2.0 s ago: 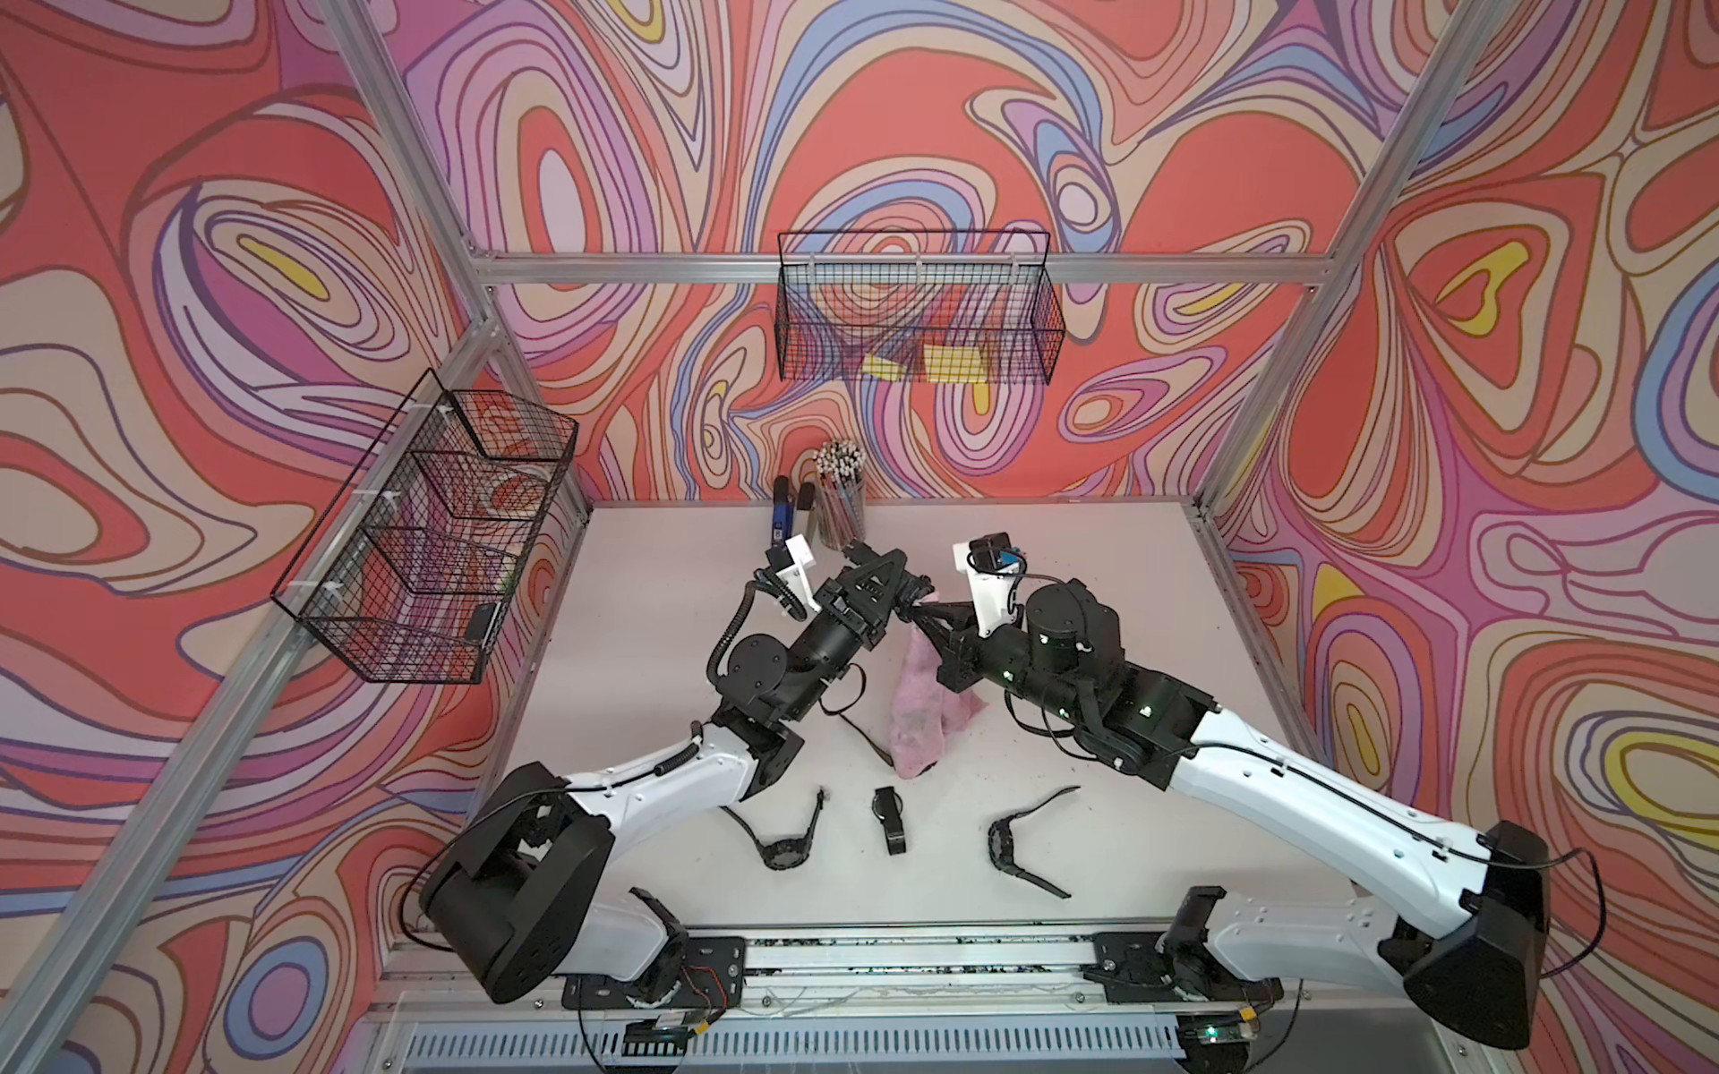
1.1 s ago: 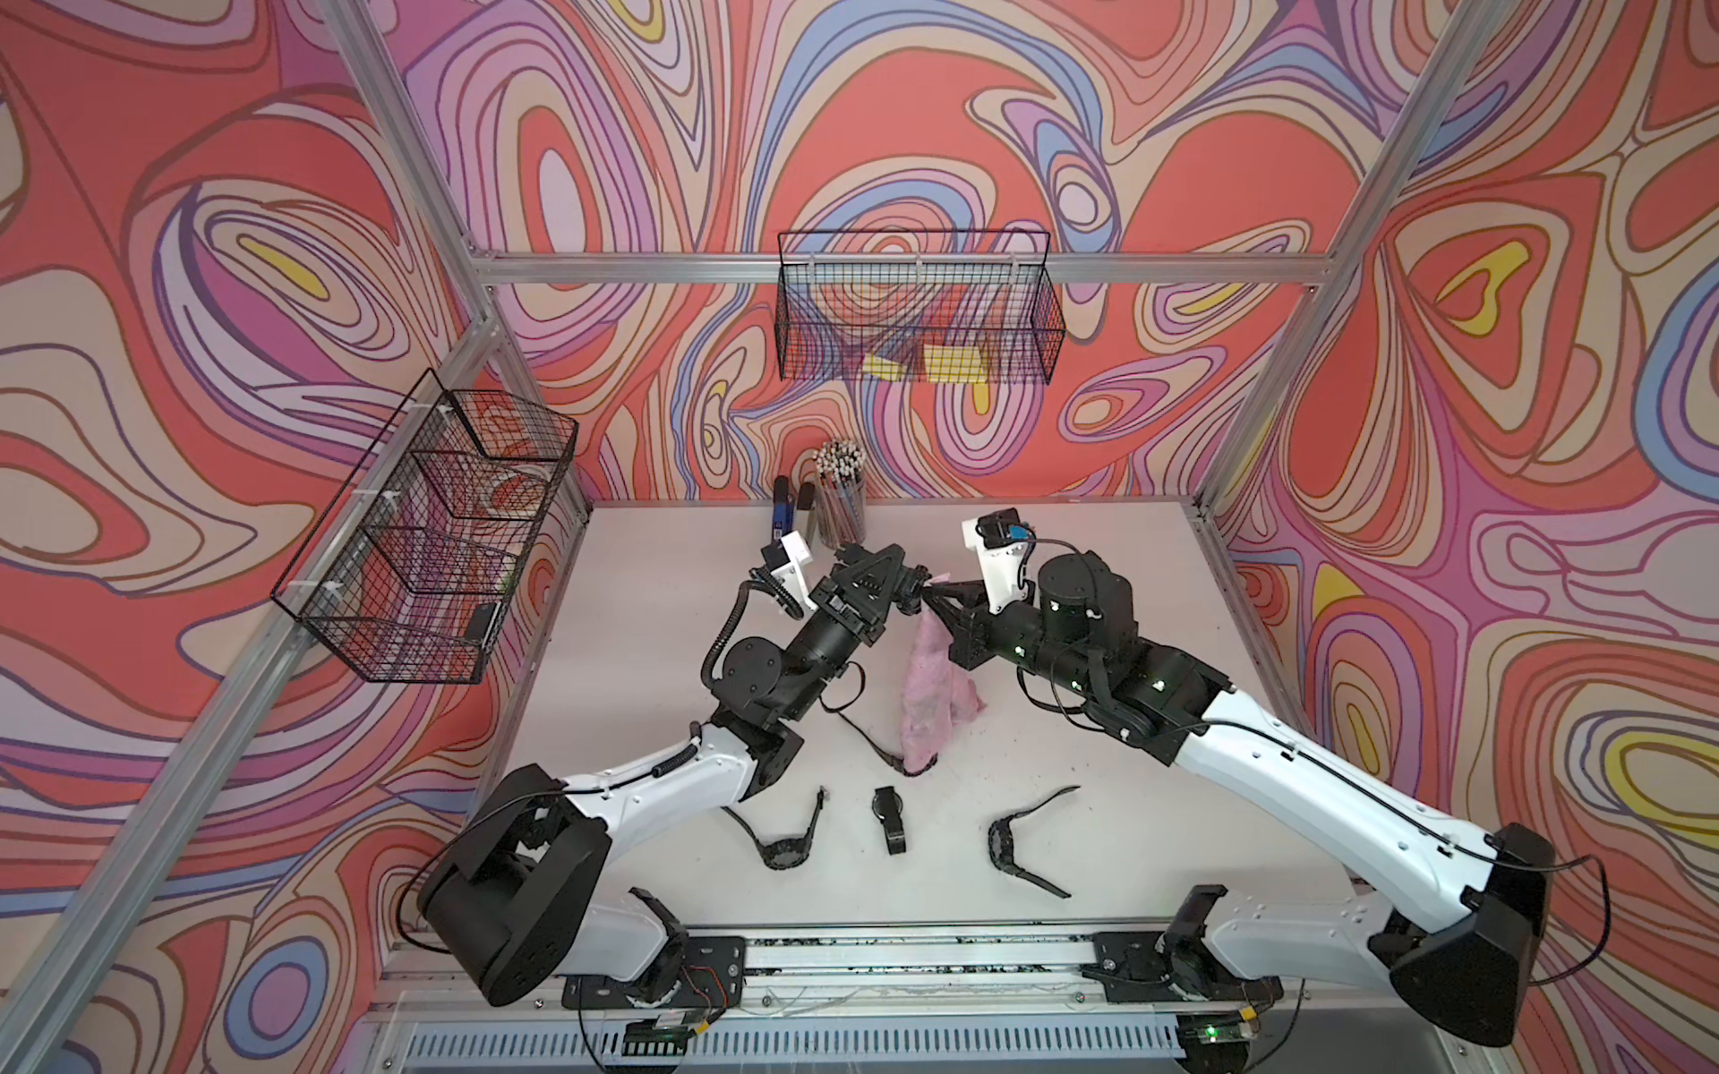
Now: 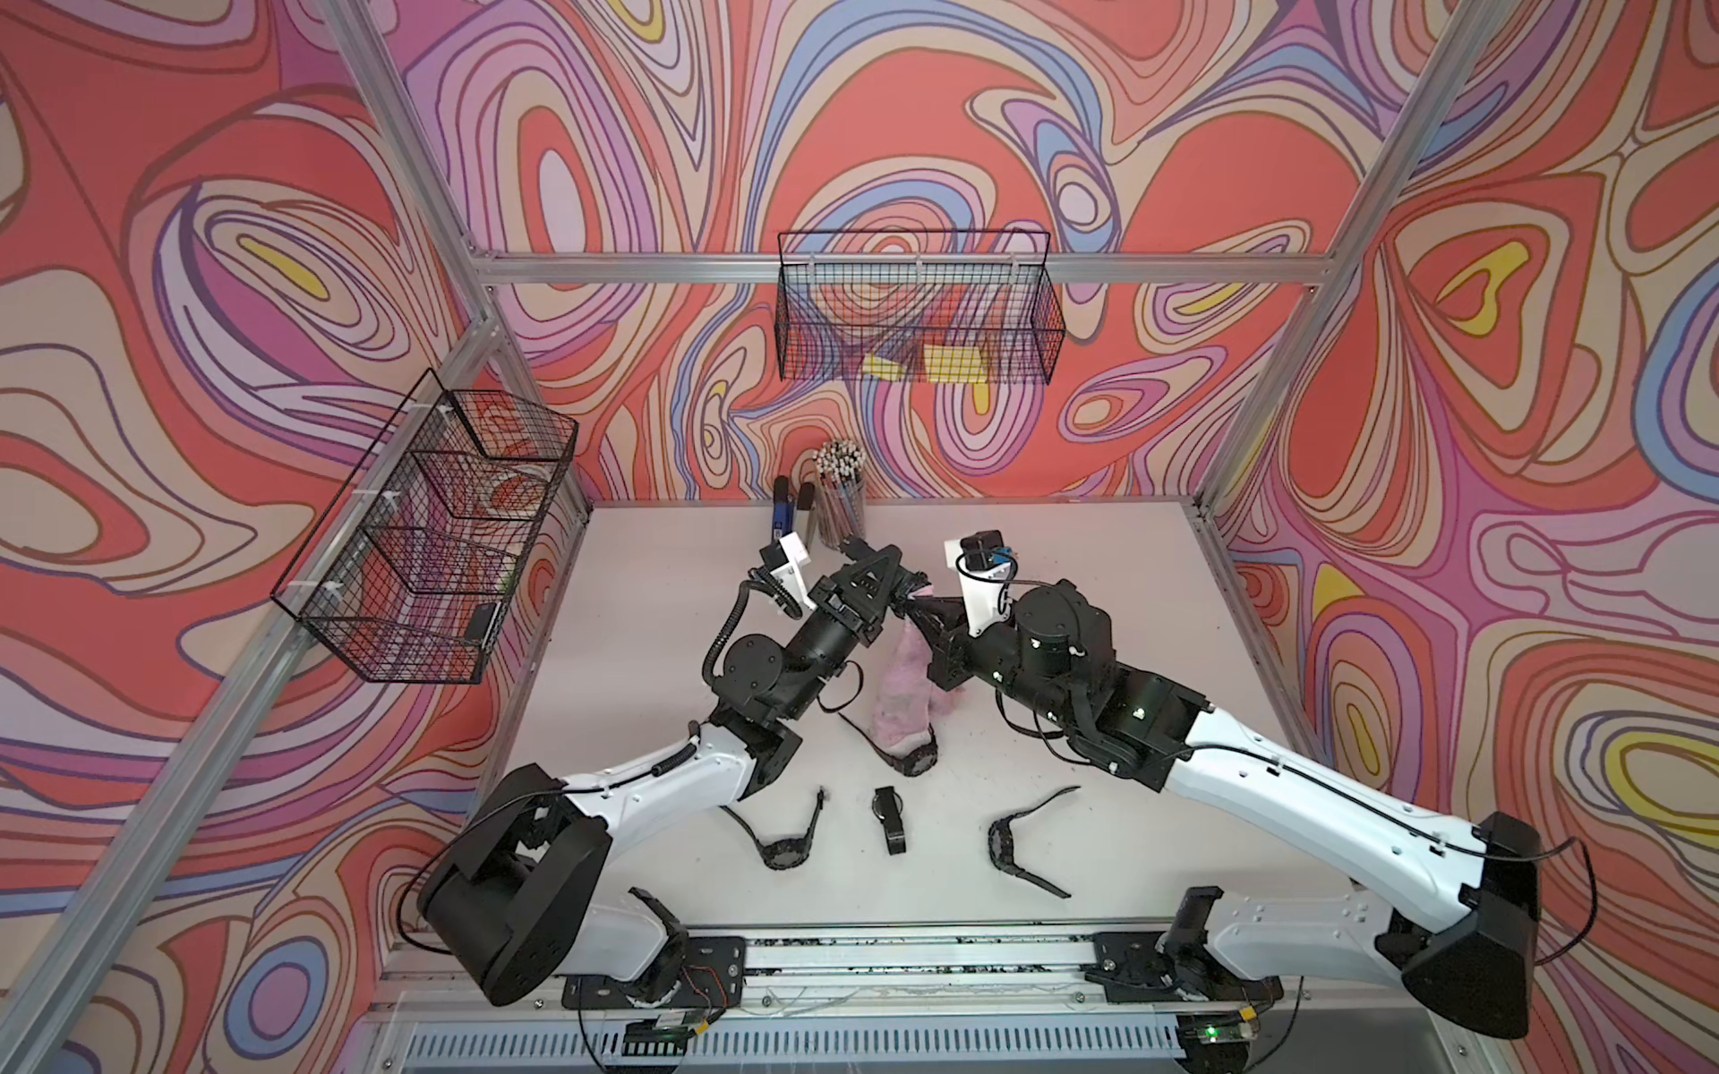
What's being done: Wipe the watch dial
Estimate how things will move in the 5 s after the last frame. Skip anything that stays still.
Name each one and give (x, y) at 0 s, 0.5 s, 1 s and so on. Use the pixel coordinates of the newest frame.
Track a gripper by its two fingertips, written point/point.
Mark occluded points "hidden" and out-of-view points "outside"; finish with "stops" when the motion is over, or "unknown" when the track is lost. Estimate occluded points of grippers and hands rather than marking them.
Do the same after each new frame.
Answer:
pink cloth: (905, 685) (907, 689) (913, 687) (919, 682) (919, 682) (916, 684) (920, 683) (919, 684) (906, 690) (924, 679) (943, 661)
robot's right gripper: (906, 607)/(907, 606) (912, 611)/(914, 610) (926, 604)/(927, 603) (920, 595)/(921, 594) (919, 595)/(921, 594) (906, 601)/(907, 600) (921, 586)/(922, 586) (914, 595)/(915, 594) (906, 611)/(908, 611) (938, 585)/(939, 584) (994, 580)/(995, 579)

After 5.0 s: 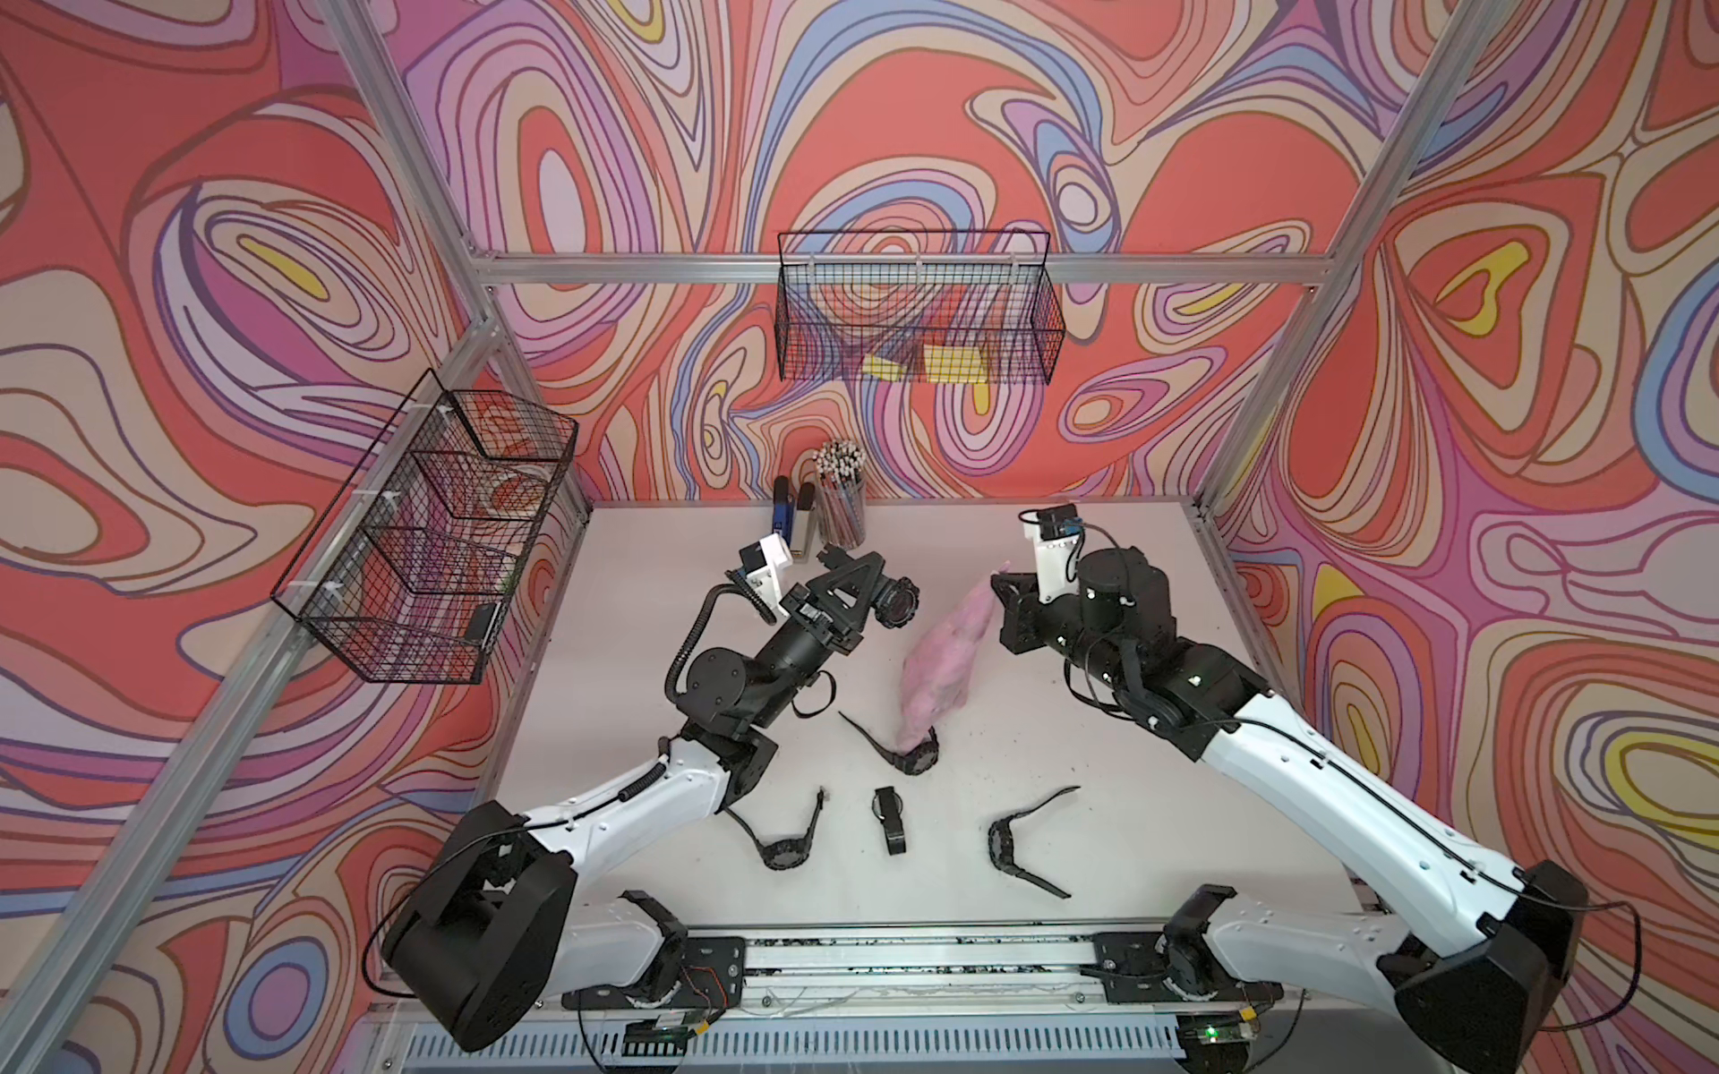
pink cloth: (943, 661) (983, 658) (980, 682) stops
black wristwatch: (892, 596) (908, 623) (913, 642) (905, 655) (908, 652) (909, 646) (911, 639) (948, 591) (1056, 596) (1060, 612) (1067, 615)
robot's left gripper: (881, 560)/(881, 558) (911, 582)/(910, 581) (919, 599)/(918, 597) (908, 615)/(906, 611) (911, 612)/(909, 608) (922, 603)/(920, 599) (919, 601)/(914, 591) (872, 639)/(850, 596) (812, 654)/(834, 629) (805, 670)/(850, 663) (824, 701)/(870, 710)
robot's right gripper: (994, 580)/(995, 579) (1019, 592)/(1021, 592) (974, 654)/(1007, 648) (959, 668)/(988, 621) (943, 705)/(945, 646) (917, 691)/(917, 662) (913, 679)/(913, 675) (938, 611)/(941, 609) (1029, 582)/(1033, 582) (1043, 615)/(1047, 615) (1037, 619)/(1060, 618)

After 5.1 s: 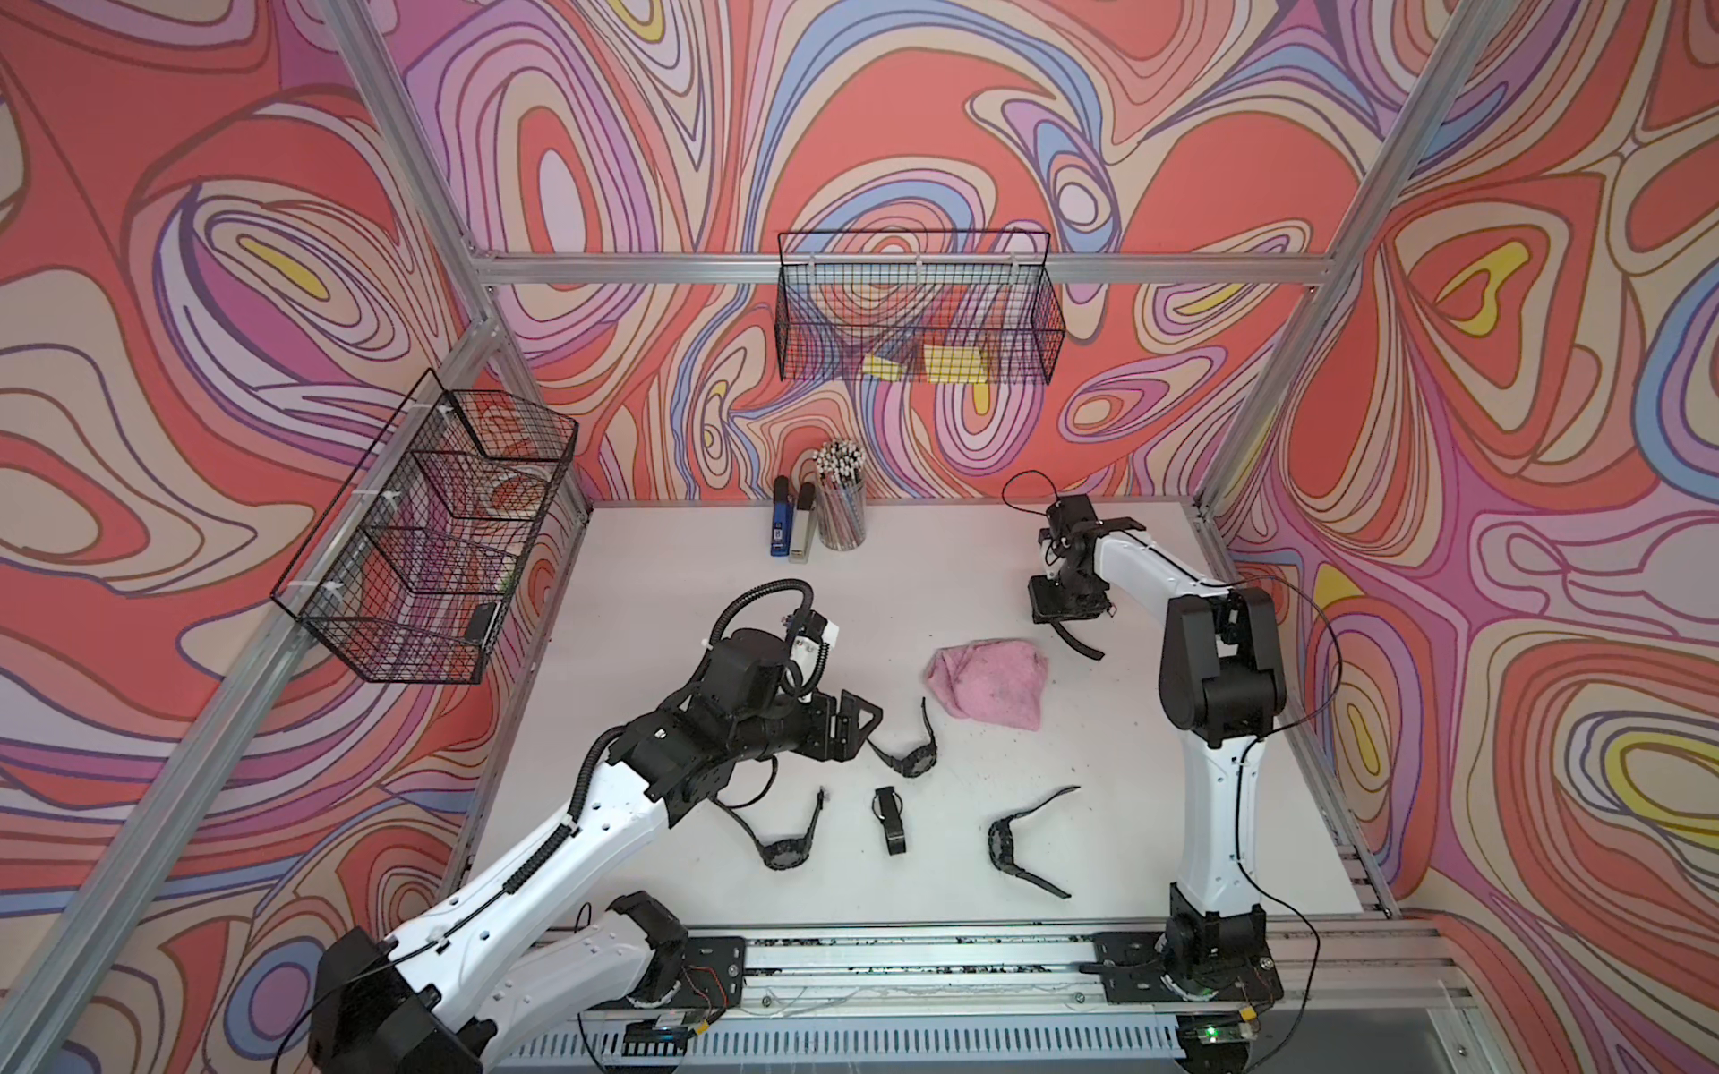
pink cloth: (986, 682) (986, 682) (986, 682) (986, 682) (986, 682) (986, 682) (986, 682) (984, 682) (963, 683) (930, 685) (897, 687)
black wristwatch: (902, 749) (902, 749) (902, 749) (899, 754) (894, 760) (890, 732) (870, 673) (858, 641) (861, 628) (864, 615) (868, 601)
robot's left gripper: (832, 702)/(879, 714) (880, 712)/(916, 730) (930, 733)/(956, 749) (929, 733)/(952, 746) (927, 746)/(938, 752) (923, 759)/(927, 761) (875, 589)/(877, 587) (861, 603)/(861, 601) (860, 606)/(860, 603) (866, 593)/(866, 590) (877, 580)/(877, 578)
robot's right gripper: (1036, 620)/(1066, 618) (1060, 550)/(1126, 551) (1063, 601)/(1127, 609) (1061, 598)/(1124, 606) (1068, 594)/(1133, 601) (1073, 593)/(1138, 600) (994, 638)/(1051, 628) (963, 690)/(990, 680) (979, 656)/(980, 655) (958, 616)/(959, 615) (886, 651)/(888, 650)

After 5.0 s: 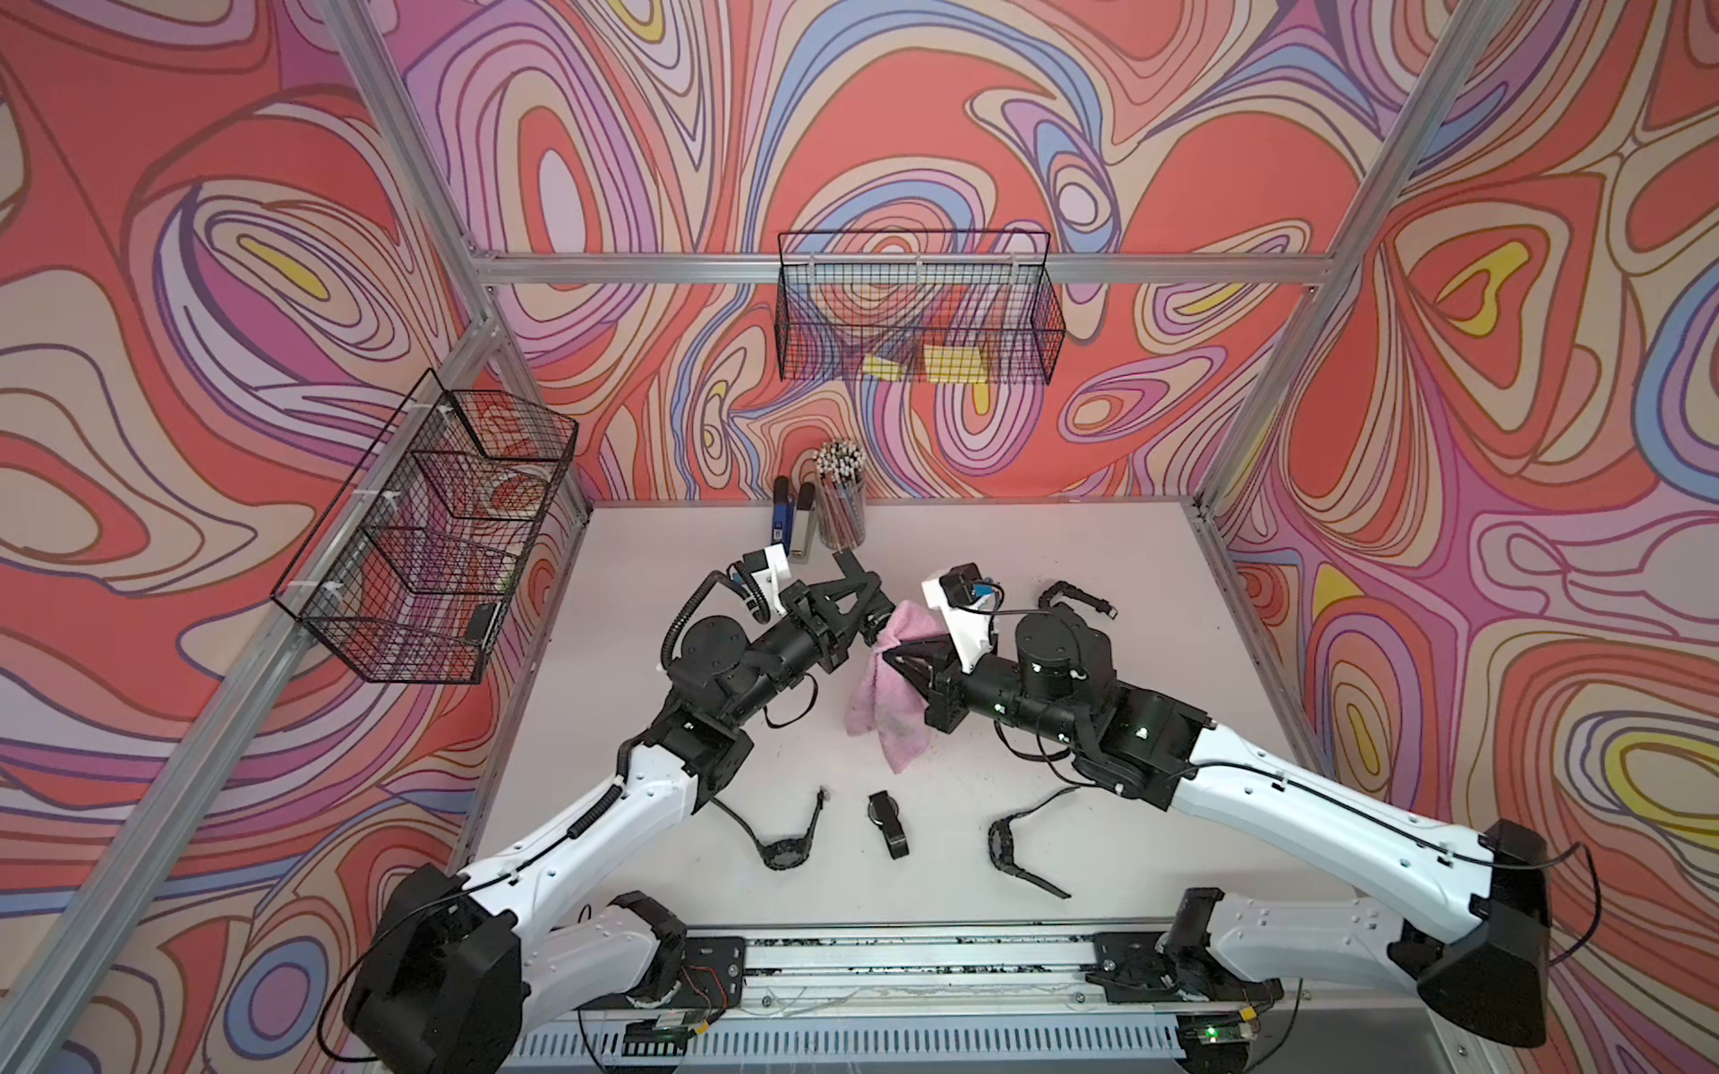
pink cloth: (897, 687) (881, 695) (874, 675) (897, 682) (885, 678) (890, 674) (908, 688) (883, 719) (885, 728) (885, 719) (902, 698)
robot's left gripper: (877, 580)/(877, 578) (883, 580)/(883, 578) (872, 569)/(872, 567) (875, 568)/(875, 565) (871, 562)/(870, 559) (872, 559)/(871, 556) (878, 589)/(876, 586) (870, 617)/(869, 614) stops
robot's right gripper: (886, 651)/(888, 650) (902, 624)/(903, 623) (876, 621)/(878, 620) (902, 605)/(903, 604) (887, 609)/(888, 608) (892, 606)/(894, 605) (910, 616)/(912, 615) (891, 661)/(893, 660) (903, 647)/(905, 646) (881, 671)/(882, 670) (921, 622)/(922, 621)

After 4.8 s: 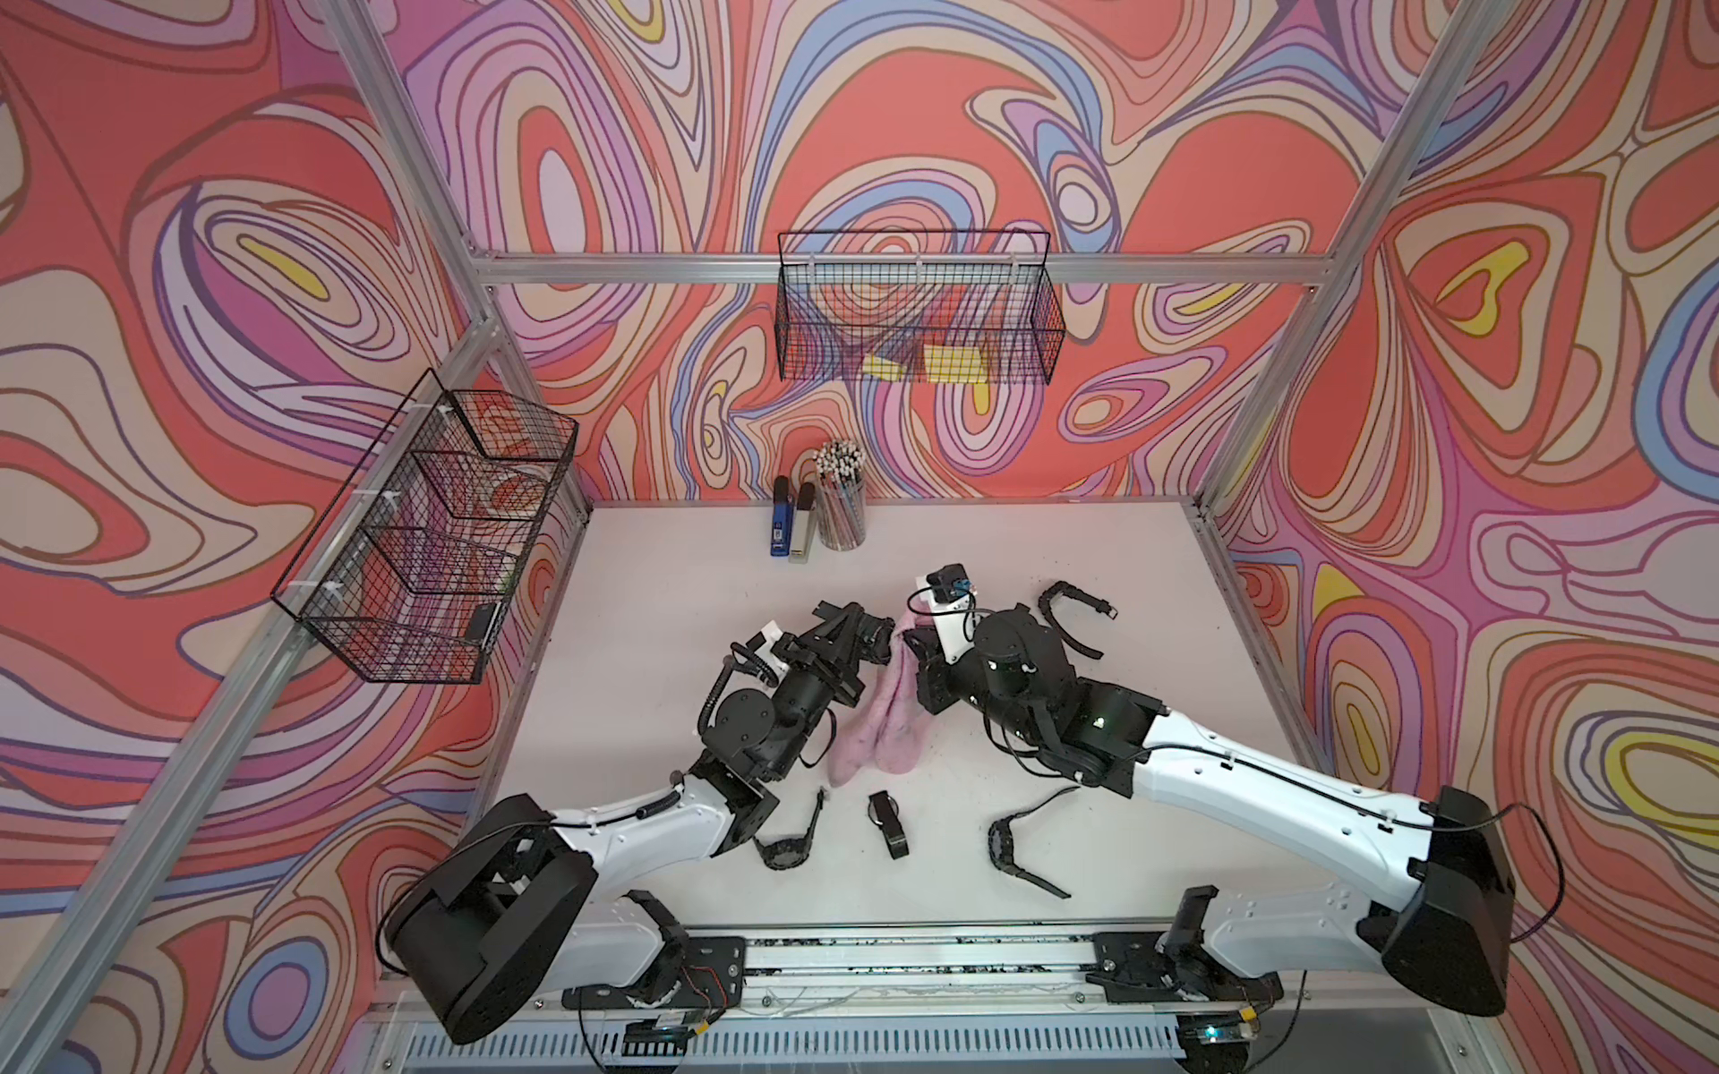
pink cloth: (886, 709) (925, 683) (892, 733) (894, 712) stops
robot's right gripper: (906, 632)/(907, 631) (953, 614)/(955, 613) (898, 657)/(900, 656) (890, 632)/(891, 631) (877, 641)/(878, 640) (885, 627)/(887, 626) (875, 641)/(876, 640) (886, 630)/(888, 629) (884, 651)/(885, 651) (883, 653)/(885, 652) (885, 637)/(886, 636)

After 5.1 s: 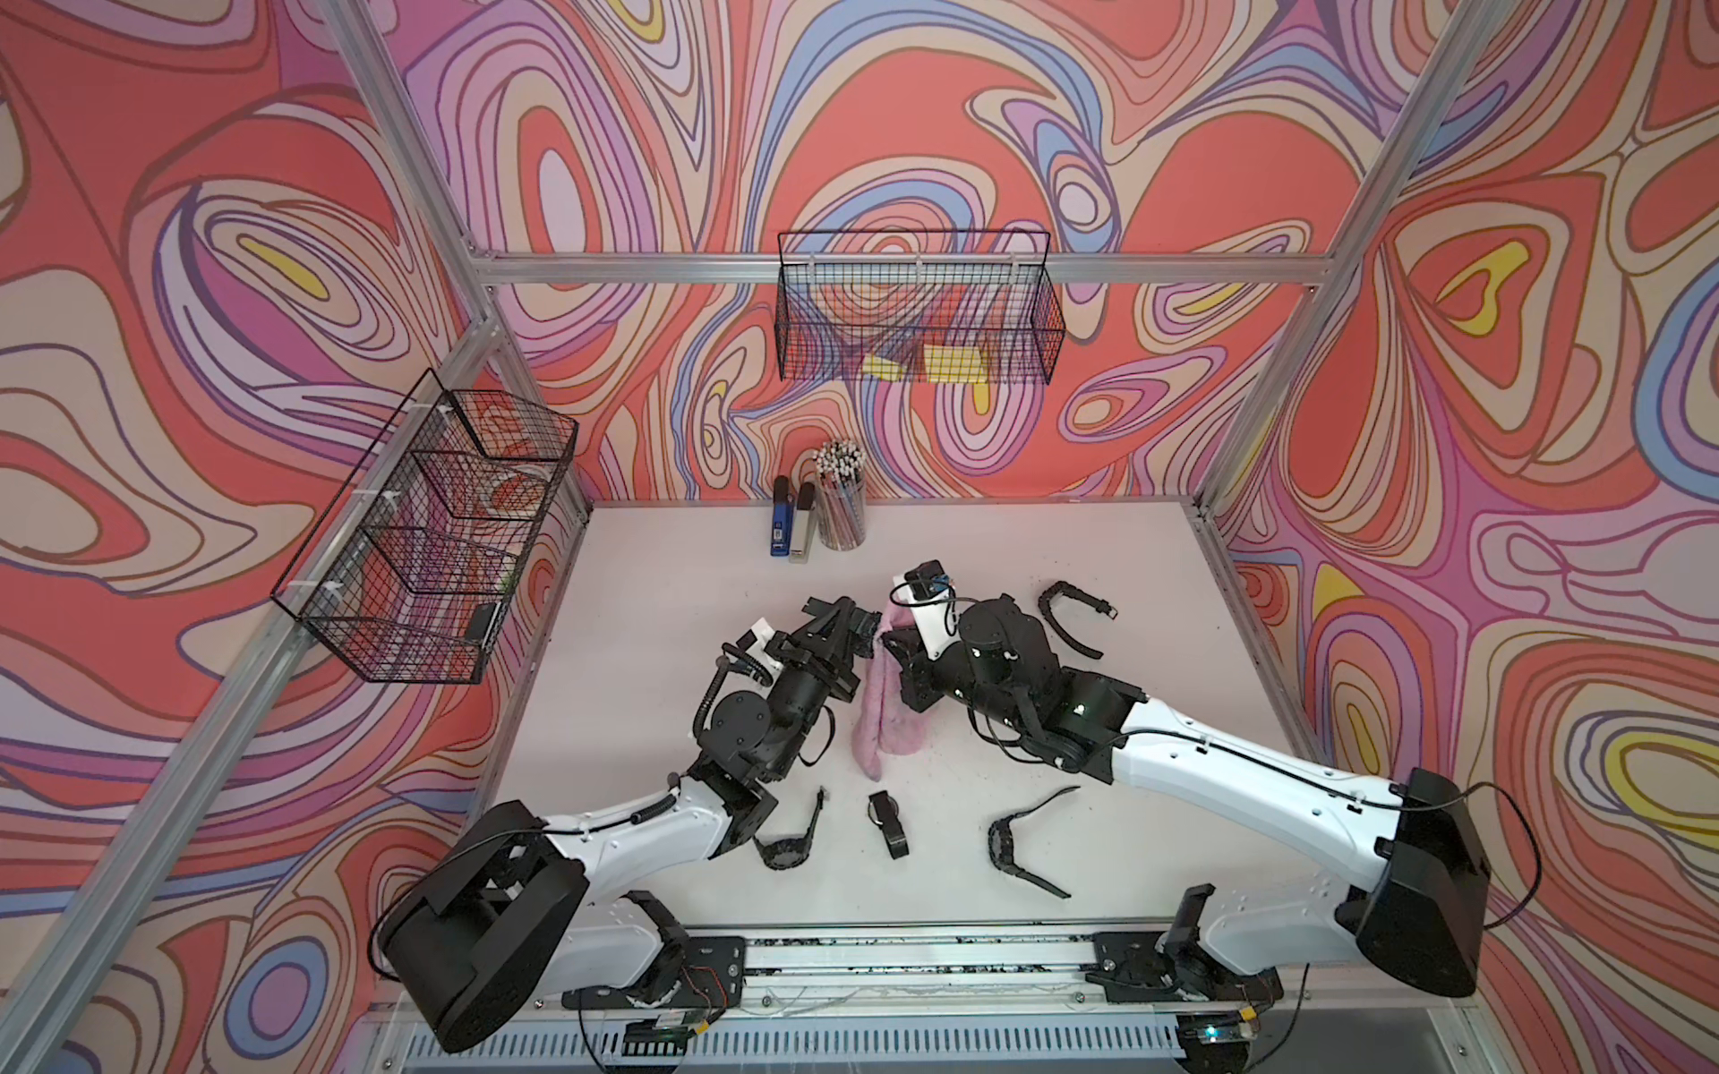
pink cloth: (894, 698) (890, 700) (880, 710) (885, 709) (908, 676) (918, 671) (949, 692) (925, 714) stops
black wristwatch: (857, 626) (853, 623) (850, 624) (860, 630) (876, 636) (883, 639) (909, 625) (918, 642) (924, 641) (929, 636) (937, 631)
robot's left gripper: (853, 603)/(851, 601) (852, 600)/(850, 598) (852, 601)/(850, 599) (857, 609)/(855, 607) (865, 608)/(863, 606) (866, 606)/(863, 604) (899, 589)/(897, 587) (917, 598)/(915, 596) (907, 618)/(905, 615) (929, 598)/(928, 595) (945, 591)/(944, 589)
robot's right gripper: (883, 634)/(884, 633) (879, 636)/(881, 634) (871, 645)/(873, 644) (878, 653)/(880, 652) (896, 623)/(897, 622) (924, 596)/(925, 595) (941, 659)/(942, 659) (934, 647)/(981, 628) (963, 662)/(991, 613) (951, 632)/(954, 619) (955, 638)/(954, 626)

